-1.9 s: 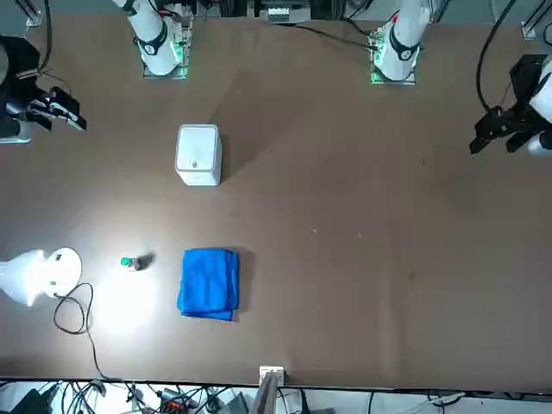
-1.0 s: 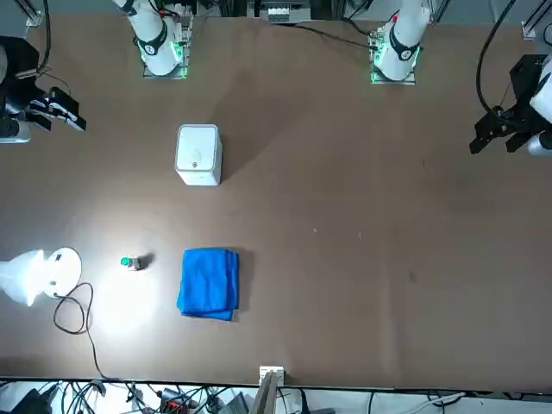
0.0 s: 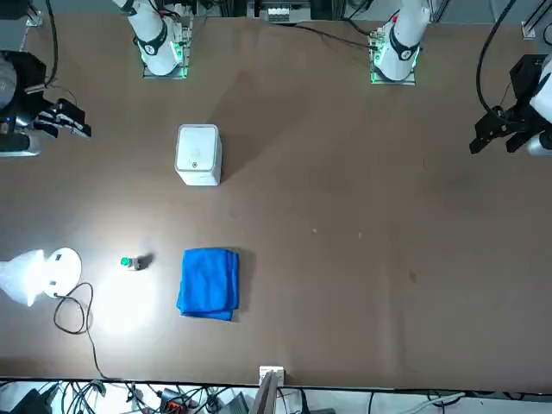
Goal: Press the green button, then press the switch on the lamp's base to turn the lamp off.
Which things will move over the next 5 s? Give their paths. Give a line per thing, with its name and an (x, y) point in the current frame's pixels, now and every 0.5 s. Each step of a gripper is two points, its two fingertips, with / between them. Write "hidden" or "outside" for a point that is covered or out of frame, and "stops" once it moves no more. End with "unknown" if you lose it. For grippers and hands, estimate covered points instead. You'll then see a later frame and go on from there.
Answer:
left gripper: (87, 137)/(91, 135) (95, 173)/(97, 170) (107, 215)/(109, 211) (119, 244)/(121, 240) (124, 255)/(126, 252) (128, 264)/(130, 260) (128, 264)/(130, 260) (129, 264)/(131, 260) (128, 262)/(129, 259) (124, 259)/(126, 257) (109, 246)/(112, 243)

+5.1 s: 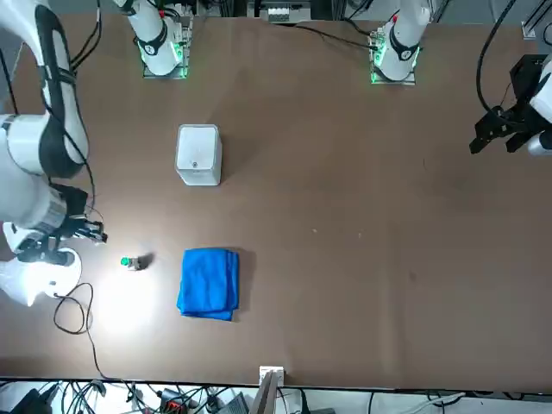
left gripper: (104, 241)/(107, 238) (72, 220)/(74, 216) (54, 227)/(56, 224) (56, 242)/(58, 239) (58, 250)/(61, 248) (60, 255)/(62, 253) (61, 256)/(64, 254) (63, 256)/(66, 254) (64, 256)/(66, 254) (64, 257)/(67, 254) (61, 239)/(64, 236)

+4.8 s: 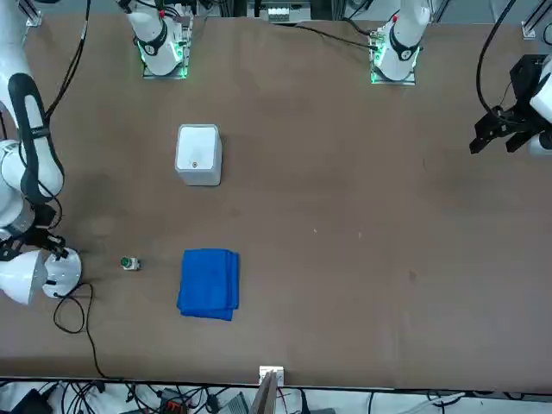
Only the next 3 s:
left gripper: (65, 257)/(67, 254) (57, 220)/(60, 217) (47, 191)/(64, 189) (59, 179)/(92, 176) (72, 167)/(107, 163) (62, 149)/(97, 146) (52, 131)/(88, 129)

